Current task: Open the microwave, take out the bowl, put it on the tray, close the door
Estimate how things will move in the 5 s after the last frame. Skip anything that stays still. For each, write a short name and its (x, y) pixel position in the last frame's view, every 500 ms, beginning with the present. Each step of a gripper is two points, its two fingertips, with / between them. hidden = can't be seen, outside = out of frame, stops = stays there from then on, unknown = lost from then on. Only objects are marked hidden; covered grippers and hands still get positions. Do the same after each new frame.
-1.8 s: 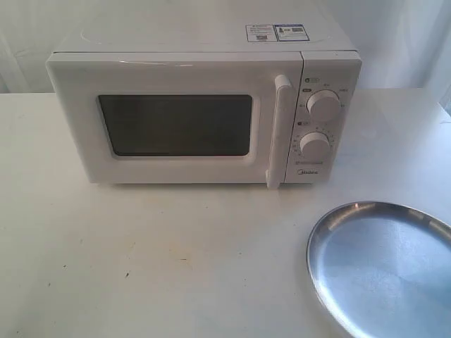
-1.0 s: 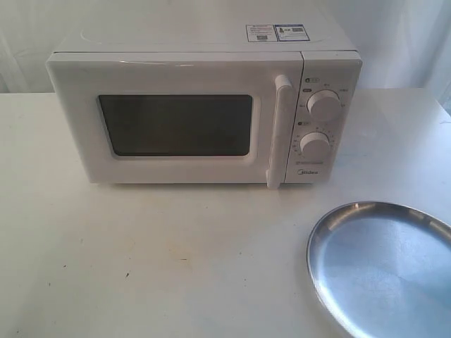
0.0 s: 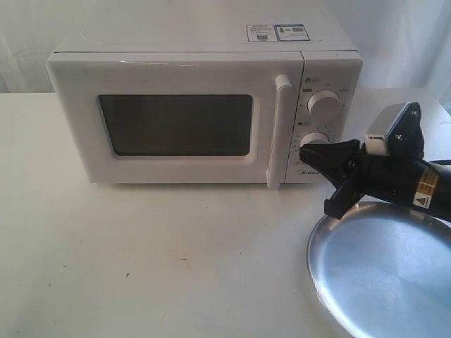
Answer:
white microwave door: (176, 118) (175, 118) (174, 118) (173, 124) (171, 140) (169, 156) (102, 182) (48, 203) stops
cream bowl: hidden hidden hidden hidden hidden hidden hidden (185, 119) (185, 117) (187, 118) (212, 134)
robot's right gripper: (298, 152)/(300, 151) (277, 145)/(292, 127) (265, 144)/(270, 138) (260, 148)/(266, 141) (248, 192)/(250, 179) (243, 222)/(243, 212) (278, 179)/(278, 178) (204, 130)/(206, 127) (169, 147)/(180, 120) (166, 143)/(167, 141) (168, 142)/(169, 139)

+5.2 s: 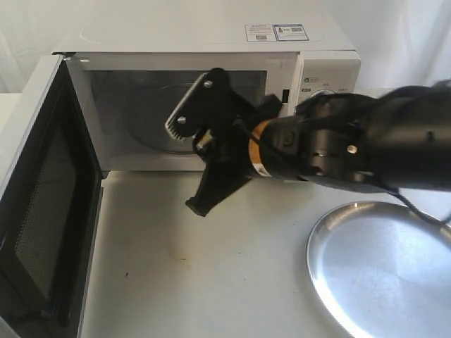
white microwave door: (48, 203) (48, 203) (48, 203) (48, 203) (48, 203) (48, 203) (48, 203) (48, 203) (150, 140) (175, 118) (175, 118)
cream bowl: (227, 143) (384, 231) (402, 270) stops
robot's right gripper: (206, 160)/(208, 157) (355, 234)/(358, 232) (366, 268)/(369, 266) (356, 266)/(379, 255) (291, 232)/(318, 217) (184, 183)/(185, 182) outside outside (181, 117)/(181, 117) (241, 94)/(241, 94) (159, 81)/(159, 81)

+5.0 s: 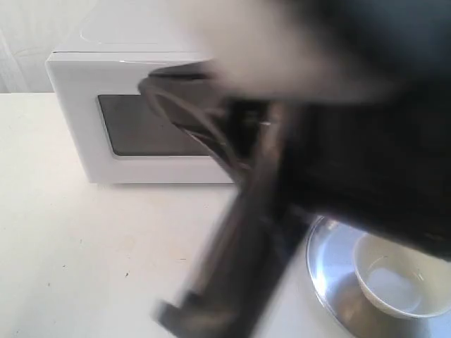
robot's right gripper: (159, 81)/(159, 81) (408, 102)/(408, 102) outside outside outside outside outside outside stops

